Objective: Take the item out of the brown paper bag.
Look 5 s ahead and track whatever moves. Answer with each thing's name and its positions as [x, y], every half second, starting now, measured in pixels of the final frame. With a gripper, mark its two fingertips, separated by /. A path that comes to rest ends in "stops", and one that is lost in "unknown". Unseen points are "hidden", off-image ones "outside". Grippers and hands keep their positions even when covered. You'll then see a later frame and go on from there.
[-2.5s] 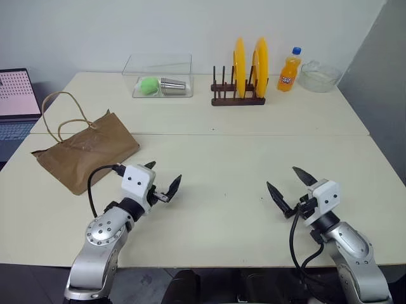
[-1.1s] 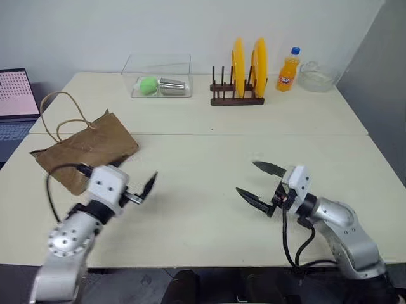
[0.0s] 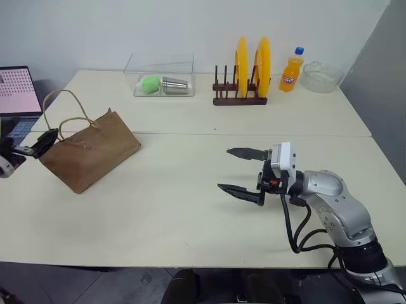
brown paper bag: [86, 150] [85, 150] [85, 150] [106, 143] [133, 135] [185, 128] [209, 136] [213, 133] stops
left gripper: [19, 119]/[58, 129] [51, 97]/[82, 111] [60, 100]/[74, 109] [92, 87]/[95, 92] [127, 74]/[128, 78] [190, 70]/[190, 74] [220, 80]/[220, 85] [223, 80]/[224, 85] [230, 82]/[230, 86] [227, 74]/[230, 93] [214, 71]/[220, 101]
right gripper: [226, 151]/[218, 184] [225, 148]/[215, 181] [226, 148]/[216, 181] [232, 149]/[221, 182] [238, 151]/[227, 184] [261, 168]/[249, 198] [275, 167]/[258, 193] [278, 163]/[260, 189] [278, 167]/[261, 192] [277, 167]/[258, 192] [274, 166]/[256, 192]

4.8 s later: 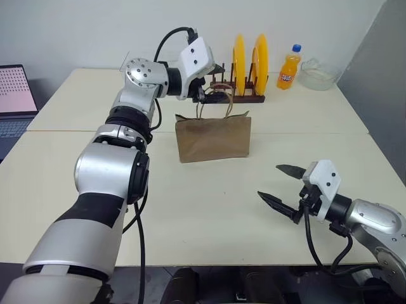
brown paper bag: [213, 134] [213, 134] [213, 134] [213, 134] [214, 137] [216, 154] [219, 169] [221, 177] stops
left gripper: [225, 70]/[231, 97] [191, 83]/[198, 107] [166, 87]/[168, 93] [179, 100]/[179, 102] [191, 116]/[191, 118] [197, 148]/[197, 150] [196, 166]/[192, 181] [209, 189]/[194, 215] [229, 212]/[207, 240] [222, 199]/[204, 228] [215, 187]/[201, 217]
right gripper: [276, 167]/[257, 191] [271, 166]/[254, 192] [265, 158]/[248, 186] [270, 156]/[251, 184] [275, 156]/[255, 185] [274, 164]/[256, 193] [274, 174]/[258, 205] [273, 192]/[259, 225] [271, 209]/[259, 243] [262, 207]/[253, 242] [254, 205]/[246, 241]

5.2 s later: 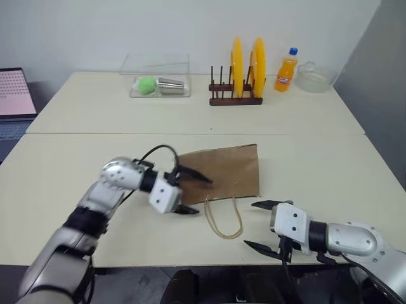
left gripper: [213, 182]/[200, 212] [191, 207]/[183, 246] [201, 194]/[192, 229] [213, 197]/[197, 224] [220, 191]/[206, 217] [220, 193]/[208, 219] [222, 198]/[210, 224] [229, 195]/[215, 218] [232, 181]/[221, 210] [230, 193]/[218, 224] [223, 196]/[207, 220]
right gripper: [251, 205]/[244, 241] [247, 210]/[244, 244] [248, 215]/[244, 251] [257, 215]/[248, 252] [258, 215]/[249, 251] [259, 214]/[250, 251] [259, 213]/[250, 250] [259, 211]/[250, 247] [260, 211]/[250, 247] [260, 214]/[250, 250] [260, 215]/[251, 251]

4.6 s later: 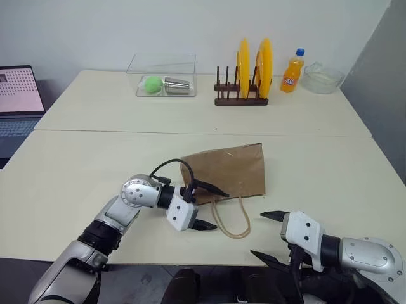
left gripper: [230, 196]/[218, 227] [224, 195]/[208, 218] [230, 188]/[216, 212] [230, 183]/[217, 209] [229, 185]/[216, 213] [230, 190]/[217, 219] [230, 194]/[217, 223] [226, 194]/[213, 221] [225, 194]/[211, 217] [228, 184]/[216, 211] [228, 183]/[217, 212]

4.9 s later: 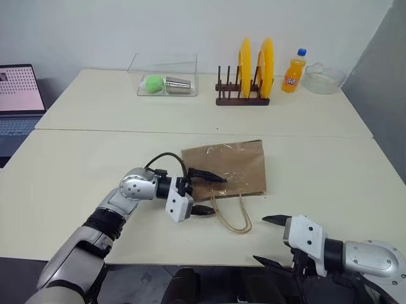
left gripper: [227, 181]/[217, 211] [230, 189]/[219, 219] [219, 205]/[200, 232] [220, 205]/[204, 225] [219, 206]/[209, 216] [215, 206]/[205, 216] [214, 208]/[203, 219] [214, 210]/[203, 221] [211, 212]/[204, 219] [209, 213]/[205, 217] [209, 215]/[207, 217]

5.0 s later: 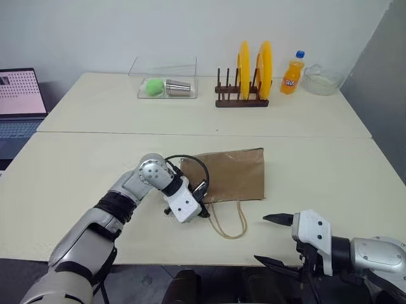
brown paper bag: [223, 180] [223, 179] [223, 179] [223, 179] [223, 179] [223, 180] [224, 180] [224, 179] [225, 179] [225, 173] [223, 169]
left gripper: [209, 215]/[207, 217] [218, 206]/[216, 208] [208, 212]/[198, 224] [213, 216]/[202, 225] [215, 214]/[204, 223] [215, 215]/[206, 222] [214, 218]/[209, 222] [216, 215]/[214, 217] [220, 193]/[219, 194] [222, 182]/[221, 184] [219, 174]/[219, 176]
right gripper: [263, 218]/[254, 255] [263, 218]/[254, 255] [264, 217]/[255, 255] [264, 217]/[255, 255] [264, 217]/[255, 255] [263, 217]/[254, 255] [262, 217]/[253, 255] [261, 217]/[252, 255] [259, 226]/[257, 271] [240, 215]/[244, 250] [229, 212]/[230, 228]

